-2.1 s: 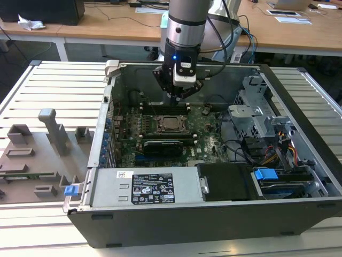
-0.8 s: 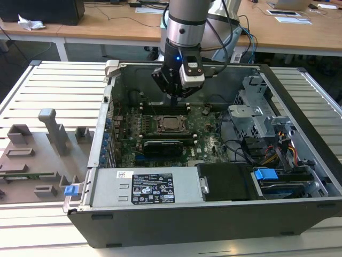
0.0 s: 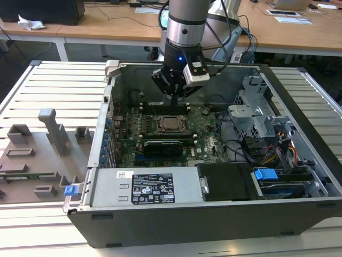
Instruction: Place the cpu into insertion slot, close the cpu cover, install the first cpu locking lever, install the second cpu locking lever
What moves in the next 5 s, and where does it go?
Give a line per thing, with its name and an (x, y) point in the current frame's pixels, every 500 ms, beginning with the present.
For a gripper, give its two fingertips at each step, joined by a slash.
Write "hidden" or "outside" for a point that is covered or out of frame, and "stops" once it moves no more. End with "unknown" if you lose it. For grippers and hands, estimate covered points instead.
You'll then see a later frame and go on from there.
gripper: (174, 107)/(174, 107) (174, 107)/(174, 107) (174, 107)/(174, 107) (174, 107)/(174, 107) (173, 107)/(173, 107) (171, 108)/(171, 108) (167, 108)/(167, 108) (164, 108)/(164, 108) (160, 108)/(159, 108) (155, 108)/(155, 108) (151, 108)/(151, 108)

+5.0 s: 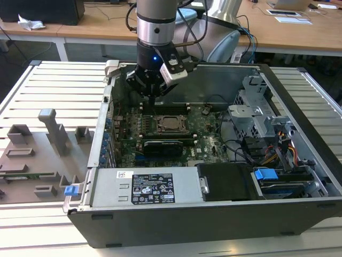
first metal cpu locking lever: (153, 109) (153, 109) (153, 109) (153, 109) (153, 109) (153, 109) (154, 109) (154, 109) (156, 108) (160, 108) (166, 110)
gripper: (151, 108)/(151, 108) (148, 108)/(148, 108) (146, 106)/(146, 106) (145, 103)/(145, 103) (144, 101)/(144, 101) (144, 101)/(144, 101) (145, 101)/(145, 101) (149, 101)/(148, 101) (153, 101)/(152, 101) (158, 101)/(157, 101) (162, 102)/(161, 102)

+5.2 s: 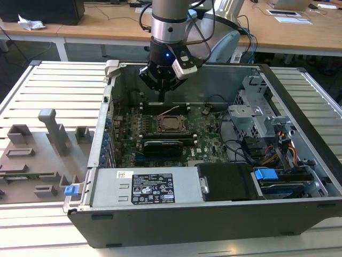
gripper: (162, 102)/(161, 102) (162, 104)/(161, 104) (161, 106)/(161, 106) (161, 107)/(161, 107) (161, 109)/(161, 109) (161, 110)/(161, 110) (163, 111)/(163, 111) (166, 111)/(166, 111) (169, 111)/(169, 111) (172, 113)/(172, 113) (174, 114)/(174, 114)

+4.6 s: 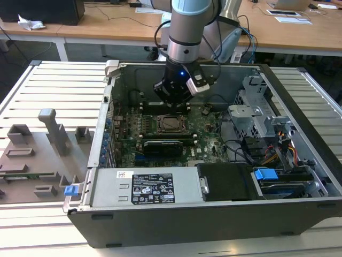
gripper: (173, 113)/(173, 113) (175, 115)/(174, 115) (175, 117)/(175, 117) (175, 117)/(175, 117) (176, 114)/(175, 114) (176, 116)/(176, 116) (177, 121)/(176, 121) (177, 125)/(177, 125) (177, 123)/(177, 123) (178, 120)/(178, 120) (178, 117)/(178, 117)

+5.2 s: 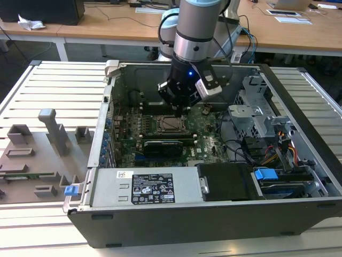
gripper: (178, 116)/(178, 116) (179, 111)/(179, 111) (179, 108)/(179, 108) (179, 107)/(179, 107) (179, 107)/(179, 107) (179, 107)/(179, 107) (180, 112)/(180, 112) (180, 116)/(180, 116) (181, 118)/(180, 118) (181, 120)/(180, 120) (181, 121)/(181, 121)

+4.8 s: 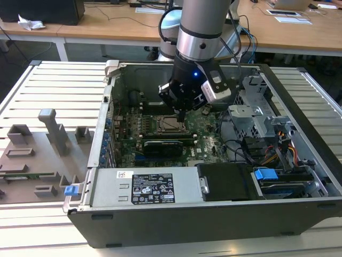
second metal cpu locking lever: (170, 125) (170, 125) (170, 125) (170, 125) (170, 125) (170, 127) (169, 129) (169, 131) stops
gripper: (181, 121)/(181, 121) (181, 124)/(180, 124) (180, 127)/(180, 127) (179, 123)/(179, 123) (176, 124)/(176, 124) (171, 126)/(171, 126) (166, 129)/(166, 129) (161, 133)/(161, 133) (156, 134)/(155, 134) stops

